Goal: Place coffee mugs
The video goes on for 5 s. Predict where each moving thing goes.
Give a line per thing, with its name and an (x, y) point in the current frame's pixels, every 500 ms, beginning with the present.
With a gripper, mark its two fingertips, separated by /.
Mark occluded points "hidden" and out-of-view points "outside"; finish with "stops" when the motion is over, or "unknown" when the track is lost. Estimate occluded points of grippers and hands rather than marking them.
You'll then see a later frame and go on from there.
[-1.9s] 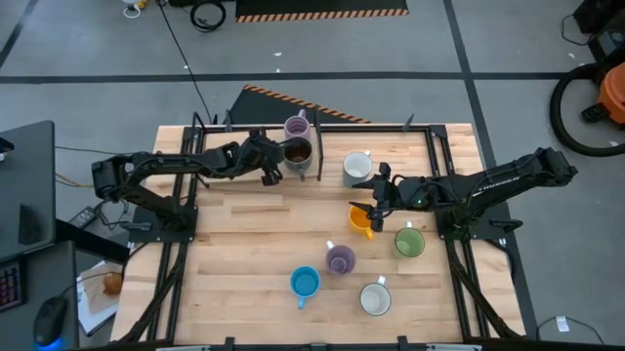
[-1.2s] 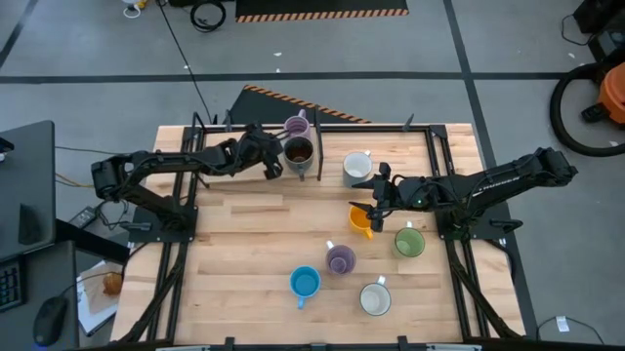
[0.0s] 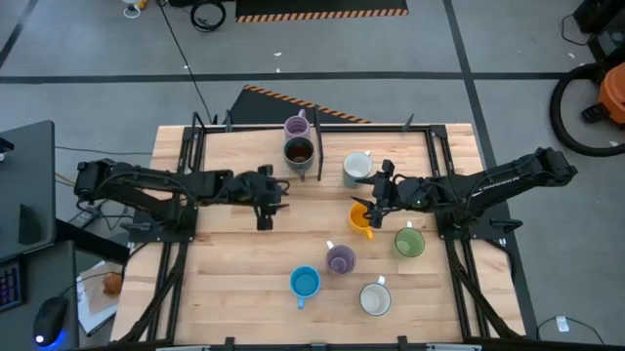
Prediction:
blue mug: (305, 283) (305, 283) (305, 283) (305, 283) (305, 283) (304, 283) (303, 282) (292, 268) (279, 251) (270, 241) (270, 241)
robot's left gripper: (289, 196)/(289, 205) (295, 213)/(295, 222) (290, 241)/(289, 249) (298, 250)/(298, 262) (303, 260)/(303, 274) (303, 262)/(303, 274) (301, 263)/(301, 271) (292, 257)/(292, 257) (284, 234)/(283, 235) (287, 232)/(285, 232) (289, 239)/(286, 239)

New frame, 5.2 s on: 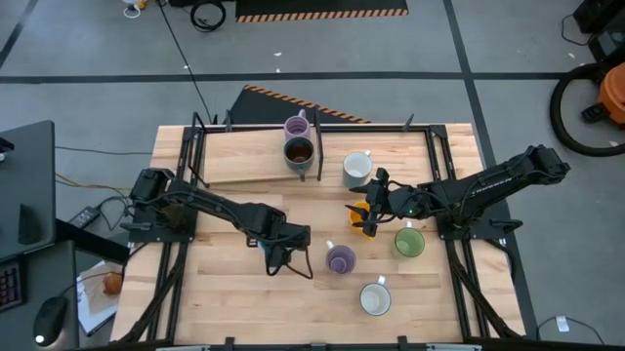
blue mug: (270, 241) (270, 241) (270, 241) (270, 241) (270, 241) hidden (270, 239) hidden (260, 208) (256, 187) hidden
robot's left gripper: (291, 240)/(284, 241) (289, 236)/(278, 238) (296, 232)/(288, 241) (287, 234)/(293, 243) (284, 242)/(289, 252) (278, 241)/(284, 250) (281, 242)/(286, 250) (279, 244)/(279, 245) (256, 229)/(256, 230) (247, 201)/(246, 202) (252, 164)/(252, 165)

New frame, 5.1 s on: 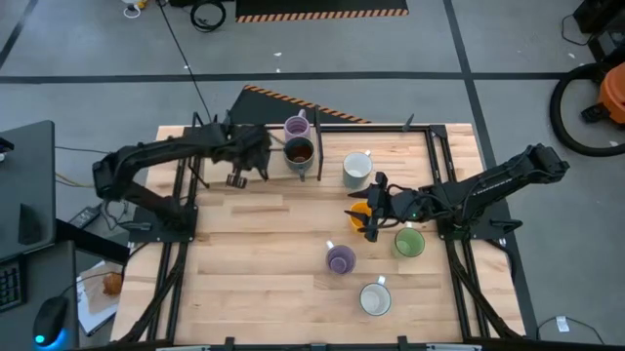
robot's left gripper: (252, 158)/(252, 159) (260, 138)/(259, 139) (266, 136)/(265, 137) (267, 136)/(267, 137) (266, 137)/(266, 138) (267, 139)/(267, 140) (267, 139)/(267, 140) (268, 139)/(268, 141) (270, 137)/(268, 143) (273, 139)/(272, 145) (275, 135)/(274, 141)

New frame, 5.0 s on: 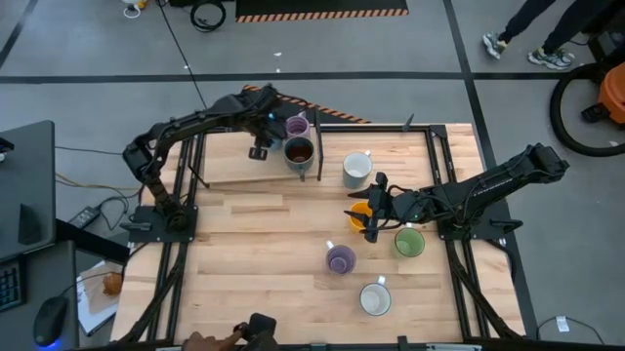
robot's left gripper: (275, 135)/(274, 141) (275, 130)/(275, 136) (291, 163)/(291, 170) (311, 191)/(311, 198) (336, 200)/(336, 207) (341, 201)/(344, 207) (353, 198)/(355, 204) (355, 204)/(358, 210) (355, 201)/(360, 211) (356, 207)/(357, 211) (356, 207)/(357, 208)
robot's right gripper: (344, 211)/(348, 196) (346, 208)/(349, 193) (352, 208)/(355, 193) (364, 208)/(367, 193) (385, 214)/(390, 201) stops

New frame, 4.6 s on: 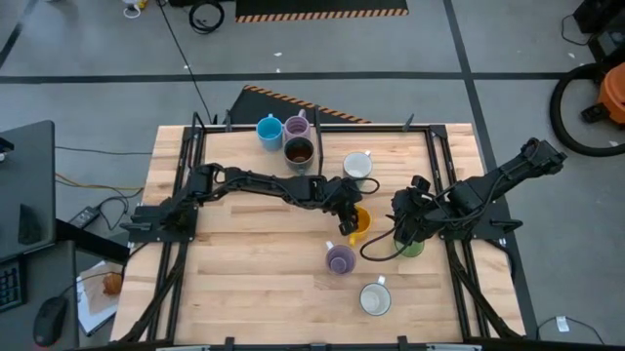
yellow mug: (356, 223) (354, 221) (322, 216) (293, 220) (270, 197) (265, 164) (267, 158) stops
robot's left gripper: (356, 208)/(357, 210) (354, 205)/(355, 206) (322, 200)/(323, 202) (292, 204)/(292, 205) (266, 184)/(266, 186) (263, 149)/(263, 150) (265, 147)/(266, 148) (265, 145)/(266, 146) (264, 143)/(267, 146) (263, 145)/(267, 149) (260, 136)/(264, 140)

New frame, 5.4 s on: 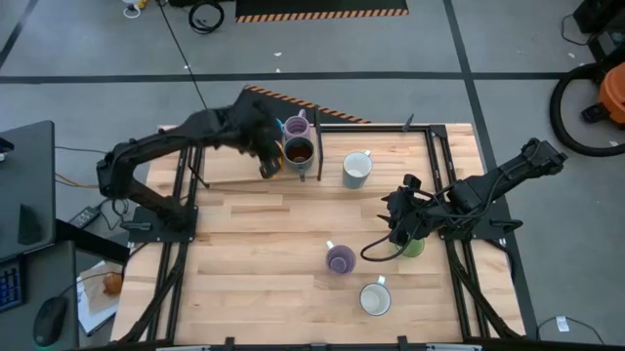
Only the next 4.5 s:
dark purple mug: (340, 259) (340, 259) (340, 259) (340, 259) (340, 259) (340, 259) (340, 259) hidden hidden (250, 208)
robot's left gripper: (280, 149)/(282, 155) (299, 201)/(299, 208) (319, 235)/(317, 243) (333, 262)/(330, 269) (344, 266)/(343, 274) (341, 270)/(340, 278) (338, 267)/(336, 274) (336, 267)/(335, 270) (320, 262)/(320, 263) (264, 241)/(264, 242)

